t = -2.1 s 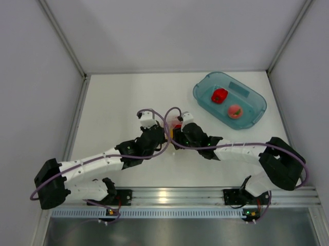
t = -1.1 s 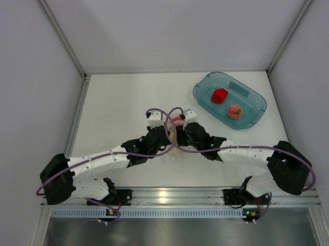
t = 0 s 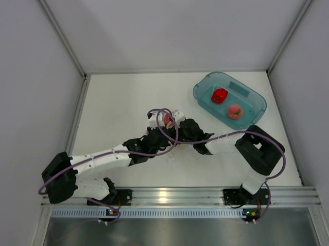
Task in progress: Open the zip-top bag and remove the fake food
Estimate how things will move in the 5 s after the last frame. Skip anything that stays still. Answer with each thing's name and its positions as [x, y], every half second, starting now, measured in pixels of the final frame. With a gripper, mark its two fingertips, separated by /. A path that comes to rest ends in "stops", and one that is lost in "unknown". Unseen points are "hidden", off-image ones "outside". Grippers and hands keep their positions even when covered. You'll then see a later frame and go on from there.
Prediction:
clear zip-top bag: [164, 134] [164, 133] [163, 131] [169, 132] [168, 132] [168, 132] [169, 133] [168, 135] [169, 137] [178, 139] [184, 138]
yellow mango: hidden hidden [178, 139] [206, 104] [224, 101] [222, 106] hidden [221, 108] stops
red tomato: [169, 120] [171, 118] [172, 117] [169, 118] [167, 119] [167, 120] [167, 120] [166, 121] [164, 124] hidden [180, 134]
red apple: [153, 132] [152, 131] [150, 130] hidden hidden hidden hidden hidden [156, 147] [163, 156] [179, 153]
robot's left gripper: [167, 134]/[167, 134] [169, 132]/[169, 132] [165, 129]/[165, 129] [162, 129]/[162, 129] [159, 129]/[159, 129] [160, 130]/[160, 130] [161, 130]/[161, 130] [165, 126]/[165, 126] [171, 125]/[171, 125] [175, 126]/[175, 126] [167, 133]/[167, 133]
robot's right gripper: [169, 137]/[177, 131] [171, 143]/[179, 136] [180, 146]/[190, 139] [205, 112]/[218, 111] [221, 100]/[233, 101] [216, 99]/[234, 99] [195, 116]/[205, 115] [168, 128]/[177, 127] [169, 125]/[174, 126] [173, 130]/[176, 130] [194, 124]/[197, 124]

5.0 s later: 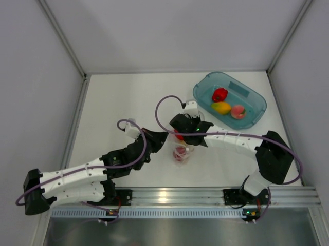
clear zip-top bag: [184, 138] [183, 139] [181, 140] stops
small beige garlic bulb: hidden [183, 144] hidden hidden hidden hidden hidden hidden [226, 98] [217, 90] [208, 92]
red tomato: [180, 134] [182, 137] [179, 142] hidden hidden hidden hidden [183, 132] [184, 133] stops
red apple: [180, 153] [177, 152] [173, 151] [169, 152] [170, 151] [170, 150] stops
robot's left gripper: [167, 133]/[167, 133] [167, 136]/[167, 136] [166, 137]/[166, 137] [166, 138]/[166, 138] stops
robot's right gripper: [195, 125]/[198, 124] [181, 134]/[186, 133] [177, 140]/[185, 138] [178, 144]/[186, 142] [177, 140]/[184, 139] [174, 135]/[181, 132] [174, 127]/[181, 125] [213, 96]/[220, 97] [225, 91]/[231, 93] [210, 83]/[222, 86] [208, 86]/[219, 89]

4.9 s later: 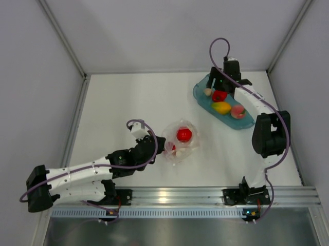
clear zip-top bag: [181, 141] [180, 139] [181, 139] [179, 140] [178, 140] [178, 137] [176, 134] [175, 131] [175, 131] [176, 133] [175, 135]
small beige garlic bulb: [208, 92] hidden [215, 87] stops
red tomato: [184, 134] [182, 134] [181, 133] [180, 134] hidden hidden [173, 131] [172, 131] [173, 131] [174, 134] [177, 131]
robot's left gripper: [164, 139]/[164, 139] [165, 136]/[165, 136] [166, 134]/[166, 134] [166, 134]/[166, 134] [167, 134]/[167, 134] [165, 133]/[165, 133] [163, 132]/[163, 132] [161, 132]/[161, 132] [160, 132]/[160, 132] stops
robot's right gripper: [207, 85]/[219, 88] [199, 99]/[206, 99] [183, 121]/[188, 121] [177, 127]/[181, 127] [176, 129]/[179, 129] [178, 126]/[183, 125] [170, 125]/[184, 123] [169, 124]/[181, 122] [170, 127]/[183, 124] [167, 133]/[180, 128] [169, 132]/[183, 126]

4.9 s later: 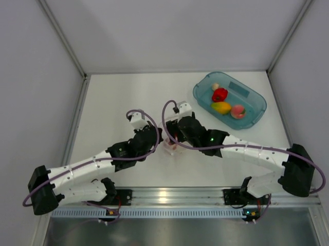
clear zip-top bag: [175, 135] [175, 134] [176, 132] [176, 134] [176, 136] [177, 134] [177, 134] [174, 135] [170, 137] [163, 140] [161, 144]
red tomato: [176, 133] [181, 117] [224, 102] [234, 99] [236, 99] stops
red apple: [171, 143] [170, 142] [168, 142] [167, 143] [166, 145] [165, 145] [164, 146] [163, 147] [160, 147] [154, 152] [154, 156]
robot's left gripper: [160, 129]/[160, 129] [161, 130]/[161, 130] [160, 129]/[160, 129] [159, 130]/[159, 130] [161, 131]/[161, 131] [164, 128]/[164, 128] [167, 126]/[167, 126] [167, 124]/[167, 124] [161, 126]/[161, 126] [156, 129]/[156, 129] [155, 130]/[155, 130]
robot's right gripper: [169, 132]/[182, 126] [176, 122]/[191, 117] [222, 93]/[238, 96] [231, 91]/[244, 95] [229, 91]/[246, 96] [216, 91]/[225, 92] [184, 114]/[189, 113] [169, 132]/[173, 132] [159, 138]/[164, 137] [150, 146]/[159, 145] [148, 154]/[159, 151]

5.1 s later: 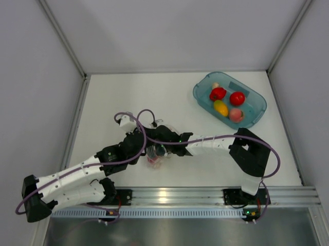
clear zip-top bag: [160, 145] [160, 146] [161, 146] [160, 145] [164, 144] [167, 144] [175, 146] [174, 141] [162, 131] [136, 122] [123, 117]
red apple: [154, 157] [155, 157] [157, 156] [163, 152] [167, 145] [167, 138] [163, 127] [169, 118] [224, 90] [248, 113] [251, 111]
robot's left gripper: [154, 130]/[154, 130] [153, 131]/[153, 131] [153, 131]/[153, 131] [154, 128]/[154, 128] [153, 129]/[153, 129] [155, 131]/[155, 131] [156, 132]/[156, 132] [155, 132]/[155, 132] [143, 126]/[143, 126] [125, 114]/[125, 114] [112, 109]/[112, 109]
robot's right gripper: [148, 155]/[160, 151] [149, 156]/[159, 153] [152, 153]/[162, 150] [157, 148]/[167, 144] [162, 142]/[173, 138] [160, 136]/[171, 132] [159, 124]/[169, 119] [161, 115]/[170, 112] [231, 83]/[242, 87] [246, 107]/[256, 113] [246, 98]/[262, 108]

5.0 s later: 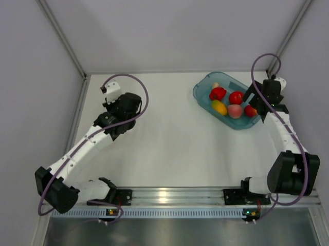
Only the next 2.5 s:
clear zip-top bag: [122, 117] [131, 118] [131, 122] stops
red apple: [251, 111] [250, 110] [249, 110] [248, 112] [247, 116] [247, 116]
robot's left gripper: [113, 108]/[113, 108] [128, 105]/[129, 105] [120, 102]/[139, 95] [99, 119]/[120, 115] [95, 133]/[115, 130] [96, 133]/[116, 129]
robot's right gripper: [246, 97]/[262, 107] [235, 106]/[251, 113] [235, 106]/[253, 109] [244, 116]/[268, 116] [246, 125]/[269, 126] [243, 127]/[265, 128]

